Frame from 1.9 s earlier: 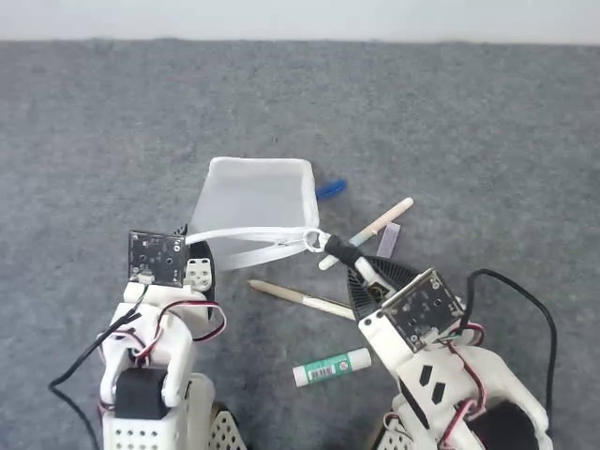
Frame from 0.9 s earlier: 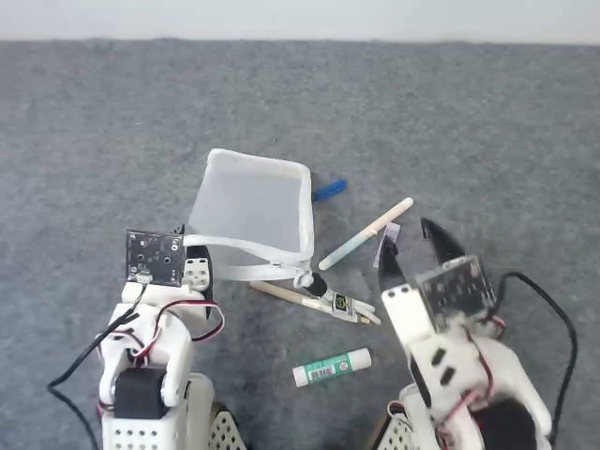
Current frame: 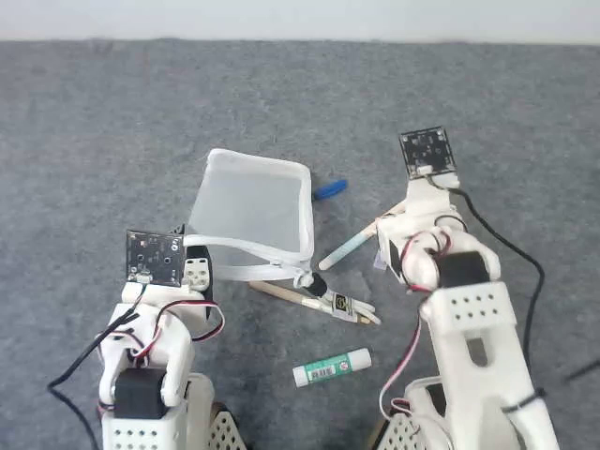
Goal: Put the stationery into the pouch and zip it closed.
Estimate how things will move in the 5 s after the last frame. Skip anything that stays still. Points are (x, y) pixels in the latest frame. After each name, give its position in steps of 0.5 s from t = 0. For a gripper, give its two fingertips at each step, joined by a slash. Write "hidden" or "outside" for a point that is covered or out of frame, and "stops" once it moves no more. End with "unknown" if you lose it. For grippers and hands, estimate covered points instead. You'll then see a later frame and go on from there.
purple eraser: (386, 247) (387, 247) (386, 247) (382, 248) (388, 257) (384, 259) (374, 259) (364, 259) (358, 233) (337, 224) (267, 248)
right gripper: (386, 223)/(423, 216) (382, 228)/(416, 220) (376, 229)/(409, 223) (372, 225)/(403, 223) (377, 236)/(401, 234) (374, 246)/(394, 244) (364, 248)/(384, 245) (354, 250)/(374, 245) (347, 239)/(368, 231) (325, 231)/(347, 221) (254, 256)/(275, 237)

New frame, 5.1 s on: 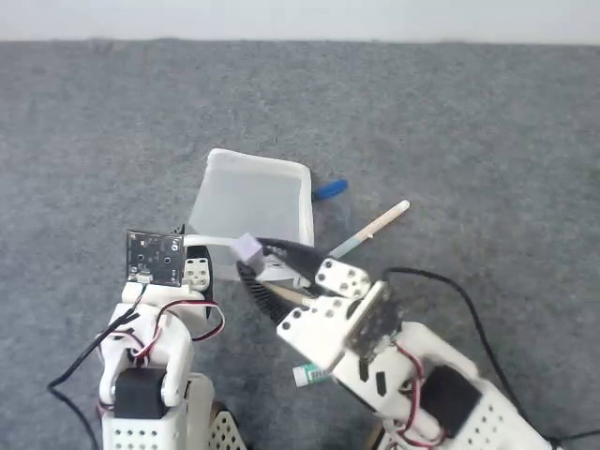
white mesh zipper pouch: (251, 217) (251, 217) (249, 212) (247, 207) (240, 200) (235, 193) (238, 189) (245, 187) (261, 192) (263, 198) (253, 205)
purple eraser: (250, 254) (250, 250) (250, 244) (251, 237) (249, 224) (245, 209) (250, 207) (253, 201) (252, 179) (246, 179) (238, 195)
left gripper: (183, 226)/(192, 233) (183, 226)/(192, 233) (183, 226)/(192, 232) (183, 225)/(192, 232) (181, 225)/(191, 232) (184, 225)/(195, 230) (194, 220)/(206, 227) (201, 217)/(213, 225) (209, 217)/(220, 226) (200, 205)/(213, 212) (181, 185)/(196, 187)
right gripper: (238, 262)/(259, 241) (237, 259)/(257, 239) (238, 252)/(258, 234) (240, 244)/(259, 227) (238, 230)/(256, 214) (233, 213)/(250, 197) (236, 210)/(256, 195) (245, 218)/(272, 204) (256, 225)/(290, 212) (296, 221)/(332, 215) (356, 209)/(390, 216)

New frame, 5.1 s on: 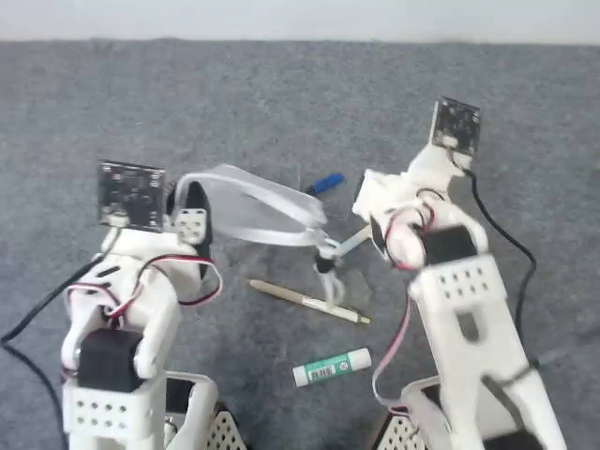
white mesh zipper pouch: (251, 206) (220, 202) (216, 202) stops
purple eraser: (236, 198) (225, 200) (218, 199) stops
pastel pink and blue pen: (362, 235) (362, 235) (362, 235) (362, 235) (362, 234) (362, 241) (364, 249) (374, 260) (366, 285) (333, 261) (294, 225)
left gripper: (177, 181)/(193, 182) (142, 184)/(156, 185) (140, 186)/(153, 187) stops
right gripper: (367, 206)/(401, 216) (366, 201)/(397, 216) (380, 198)/(405, 217) (384, 199)/(403, 216) (389, 200)/(401, 215) (377, 197)/(392, 206) (368, 195)/(385, 199) (371, 194)/(388, 197) (361, 217)/(380, 217) (335, 210)/(354, 204) (305, 195)/(323, 183)

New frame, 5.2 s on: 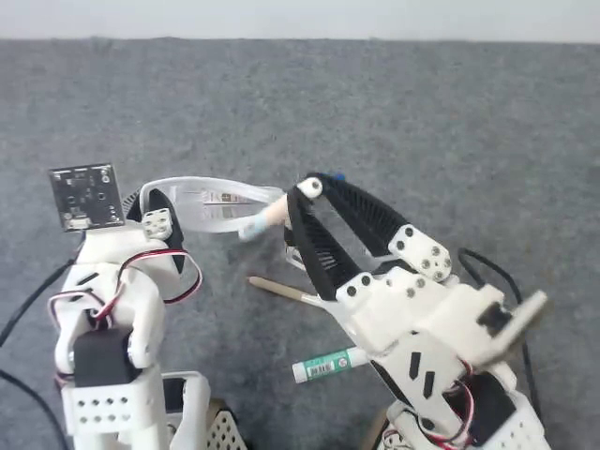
white mesh zipper pouch: (216, 204) (216, 204) (216, 202) (217, 205) (198, 201) (181, 197) (168, 195) stops
purple eraser: (218, 199) (218, 199) (220, 198) (219, 199) (208, 197) (196, 196) (183, 197) stops
pastel pink and blue pen: (278, 210) (248, 185) (236, 191) (237, 202) (229, 198) (220, 194) (206, 192) stops
blue and black marker: (293, 203) (293, 203) (293, 203) (293, 203) (293, 203) (293, 203) (293, 203) (295, 204) (305, 205) (314, 207) (322, 221)
left gripper: (140, 189)/(153, 190) (140, 189)/(153, 190) (142, 188)/(155, 189) (141, 188)/(154, 189) (122, 194)/(135, 192) (104, 198)/(117, 194) (92, 201)/(105, 195) stops
right gripper: (293, 189)/(311, 174) (252, 157)/(268, 144) (241, 184)/(255, 172) (252, 193)/(295, 152) (283, 177)/(329, 150) (307, 165)/(354, 153) (305, 171)/(347, 175) (310, 182)/(343, 191) (316, 184)/(340, 193) (321, 187)/(337, 196) (322, 198)/(337, 203)

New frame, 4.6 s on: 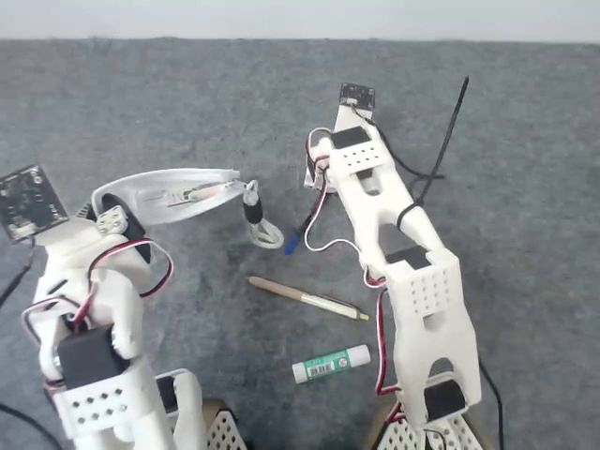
white mesh zipper pouch: (168, 195) (168, 195) (168, 195) (168, 195) (168, 195) (168, 195) (168, 195) (178, 196) (186, 196) (188, 196) (191, 196)
pastel pink and blue pen: (206, 192) (206, 192) (206, 192) (206, 192) (206, 192) (206, 192) (206, 192) (213, 193) (218, 194) stops
blue and black marker: (317, 206) (323, 224) (326, 232) (325, 246) (325, 246) (323, 245) (318, 239) (309, 256) (297, 251) (283, 229) (270, 207)
left gripper: (92, 201)/(105, 195) (92, 201)/(105, 195) (92, 201)/(105, 195) (92, 201)/(105, 195) (92, 201)/(105, 195) (92, 201)/(105, 195) (92, 200)/(105, 194) (102, 195)/(116, 191) (110, 192)/(124, 189) (113, 191)/(127, 189) (116, 190)/(130, 189)
right gripper: (320, 188)/(335, 196) (321, 200)/(338, 205) (320, 210)/(339, 213) (318, 217)/(341, 219) (316, 220)/(341, 223) (319, 220)/(337, 224) (311, 203)/(328, 204) (297, 212)/(314, 209) (287, 209)/(306, 205) (281, 193)/(301, 188) (275, 177)/(297, 172)

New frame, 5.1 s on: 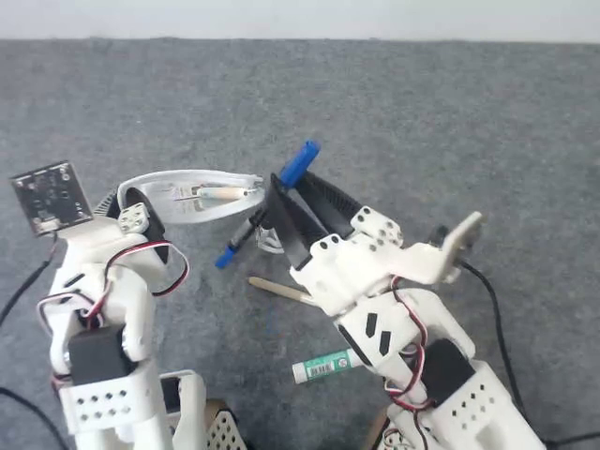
white mesh zipper pouch: (191, 196) (191, 196) (191, 194) (192, 196) (193, 197) (193, 198) (185, 197) (156, 195) (140, 193) stops
purple eraser: (192, 192) (192, 192) (192, 192) (192, 192) (192, 193) (191, 193) (189, 194) (165, 197) (149, 199) stops
pastel pink and blue pen: (222, 193) (222, 193) (222, 192) (222, 191) (223, 190) (222, 192) (215, 191) (186, 189) (169, 189) stops
blue and black marker: (268, 204) (263, 163) (246, 164) (222, 190) (215, 196) (215, 197) (208, 197) (180, 197) (164, 197) stops
left gripper: (116, 190)/(130, 188) (116, 191)/(131, 189) (118, 191)/(131, 189) (120, 191)/(133, 189) (121, 191)/(134, 189) (119, 191)/(133, 189) (110, 194)/(123, 191) (80, 201)/(94, 195) (64, 205)/(77, 197) stops
right gripper: (274, 174)/(296, 170) (271, 137)/(289, 129) (247, 144)/(270, 138) (218, 187)/(238, 167) (224, 195)/(249, 174) (246, 214)/(273, 198) (262, 234)/(293, 219) (269, 264)/(301, 244) (269, 288)/(295, 268) (274, 304)/(296, 285) (283, 309)/(301, 293)

